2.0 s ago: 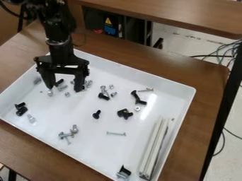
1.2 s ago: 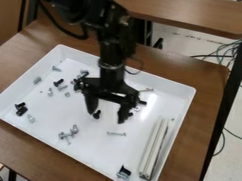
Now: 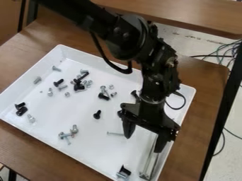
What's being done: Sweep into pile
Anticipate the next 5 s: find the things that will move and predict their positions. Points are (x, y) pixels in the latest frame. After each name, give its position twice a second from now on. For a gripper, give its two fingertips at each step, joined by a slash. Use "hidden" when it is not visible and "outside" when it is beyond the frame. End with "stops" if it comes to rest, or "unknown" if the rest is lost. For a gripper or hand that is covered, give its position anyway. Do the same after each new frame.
aluminum extrusion bar: (154, 149) (154, 148) (154, 144) (154, 141) (155, 135) (160, 124) (144, 110) (106, 99) (67, 89) (69, 89) (97, 96)
short black bolt: (97, 115) (97, 115) (97, 115) (97, 115) (97, 115) (97, 115) (97, 115) (75, 112) (53, 109) (41, 113) (34, 122)
black round-head bolt: (104, 97) (104, 97) (104, 97) (104, 97) (104, 97) (104, 97) (104, 97) (69, 95) (35, 93) (21, 93) (21, 93)
black flat-head bolt: (58, 83) (58, 83) (58, 83) (58, 83) (58, 83) (58, 83) (58, 83) (47, 84) (35, 85) (30, 86) (30, 87)
black bolt and oblong nut: (125, 114) (125, 114) (125, 114) (125, 114) (125, 114) (125, 114) (125, 114) (89, 105) (52, 96) (38, 95) (38, 99)
pair of black bolts: (138, 98) (138, 98) (138, 98) (138, 98) (138, 98) (138, 98) hidden hidden hidden hidden (48, 79)
thin brass-tinted screw: hidden (146, 90) (146, 90) (146, 90) (146, 90) (146, 90) hidden hidden (78, 65) stops
silver hex bolt: (31, 119) (31, 119) (31, 119) (31, 119) (31, 119) (31, 119) (31, 119) (31, 119) (31, 119) (30, 120) (27, 123)
small silver bolts and nuts: (108, 91) (108, 91) (108, 91) (108, 91) (108, 91) (108, 91) (108, 91) (77, 91) (47, 92) (35, 92) (37, 91)
cluster of black and silver fasteners: (81, 81) (81, 81) (81, 81) (81, 81) (81, 81) (81, 81) (81, 81) (63, 81) (45, 82) (38, 82) (38, 81)
loose silver bolts and nut: (60, 91) (60, 91) (60, 91) (60, 91) (60, 91) (60, 91) (60, 91) (47, 93) (35, 95) (29, 96) (27, 98)
black robot gripper: (127, 138)/(157, 152) (134, 142)/(161, 155) (139, 140)/(161, 152) (143, 138)/(160, 149) (147, 135)/(161, 144) (151, 124)/(165, 132) (137, 109)/(150, 115) (98, 99)/(112, 104) (60, 88)/(73, 93) (62, 89)/(75, 93) (90, 96)/(104, 101)

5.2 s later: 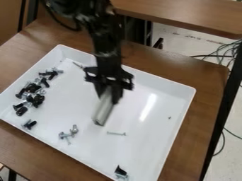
aluminum extrusion bar: (109, 99) (133, 129) (145, 152) (97, 134) (65, 120) (47, 111) (63, 107) (86, 106) (106, 116) (126, 127) (146, 137)
short black bolt: (31, 125) (31, 125) (31, 125) (31, 125) (30, 124) (23, 121) (20, 120) stops
long thin silver screw: (116, 134) (116, 134) (116, 134) hidden hidden (87, 90) hidden hidden hidden hidden (67, 93)
cluster of silver screws and nuts: (69, 134) (69, 134) (69, 134) (69, 134) (48, 124) (32, 114) stops
black countersunk bolt: (121, 171) (121, 171) (121, 171) hidden hidden hidden hidden (32, 119) stops
thick silver bolt: (122, 176) (122, 176) (122, 176) (77, 154) (41, 136) (22, 126) stops
silver hex bolt: (26, 124) (26, 124) (26, 124) (26, 124) (25, 124) (19, 122) (16, 121) stops
black robot gripper: (101, 99)/(115, 104) (125, 130)/(140, 136) (138, 152)/(153, 159) (88, 134)/(103, 140) (57, 119)/(70, 126) (38, 108)/(51, 117) (55, 105)/(68, 114) (77, 106)/(92, 113) (93, 114)/(114, 122) (109, 122)/(136, 130) (126, 130)/(158, 139)

